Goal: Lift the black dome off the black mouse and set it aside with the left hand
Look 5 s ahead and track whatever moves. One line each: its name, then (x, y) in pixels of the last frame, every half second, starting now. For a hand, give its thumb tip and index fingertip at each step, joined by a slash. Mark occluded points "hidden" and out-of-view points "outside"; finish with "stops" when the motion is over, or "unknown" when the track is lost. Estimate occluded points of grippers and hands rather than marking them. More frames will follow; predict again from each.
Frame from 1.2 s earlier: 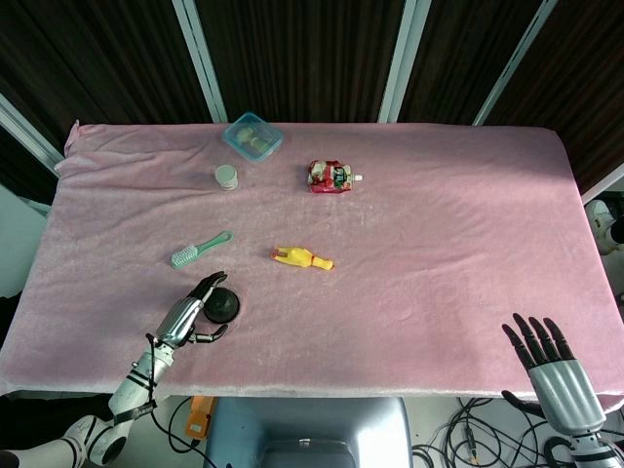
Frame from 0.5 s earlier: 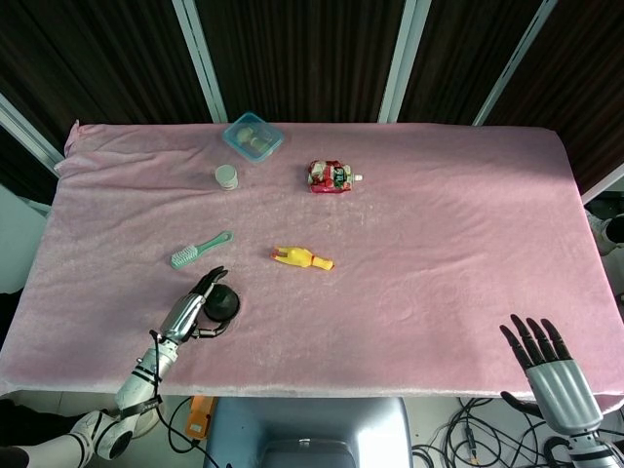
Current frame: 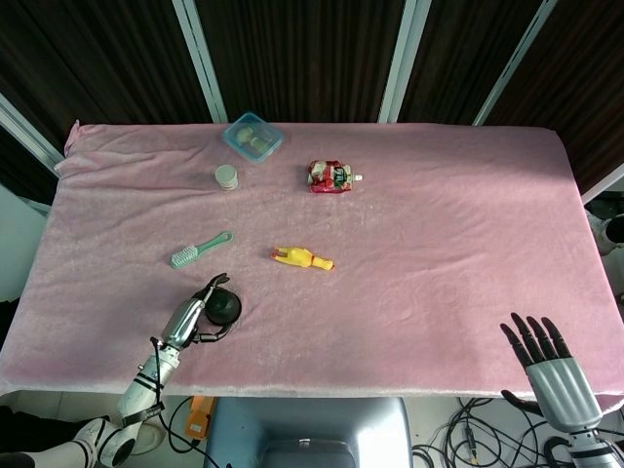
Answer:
black dome cover: (221, 305) (220, 309) (204, 301) (189, 296) (208, 310) (209, 303) (191, 287) (206, 292) (215, 297) (213, 301) (210, 300)
black round base with white dice: (223, 307) (223, 311) (206, 304) (190, 298) (211, 314) (211, 307) (192, 289) (209, 295) (216, 299) (214, 302) (211, 302)
left robot hand: (231, 326)/(229, 279) (228, 327)/(230, 287) (213, 318)/(218, 283) (199, 313)/(206, 279) (215, 327)/(223, 293) (216, 321)/(221, 285) (201, 303)/(205, 269) (215, 309)/(217, 273) (224, 314)/(226, 279) (222, 317)/(226, 283) (217, 317)/(219, 273)
right robot hand: (502, 391)/(501, 324) (502, 390)/(503, 323) (503, 390)/(504, 323) (502, 384)/(507, 319) stops

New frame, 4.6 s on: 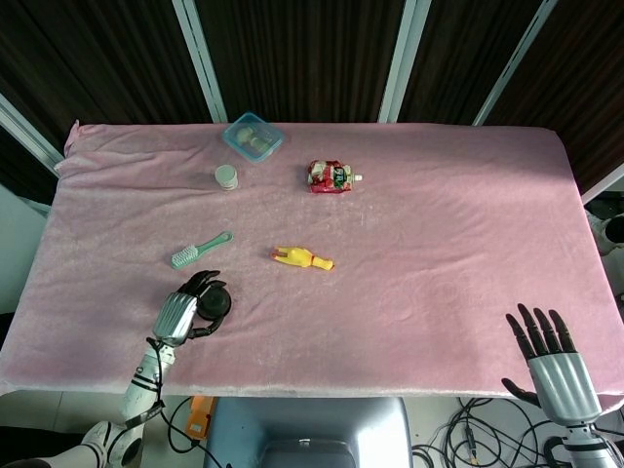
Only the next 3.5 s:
black dome cover: (213, 301) (210, 299) (210, 299) (206, 297) (195, 293) (163, 286) (154, 286) (154, 286)
left robot hand: (221, 318)/(225, 284) (216, 317)/(217, 270) (215, 313)/(220, 280) (214, 311)/(215, 278) (205, 308)/(204, 276) (174, 299)/(175, 267) (160, 303)/(162, 259) (137, 309)/(141, 272)

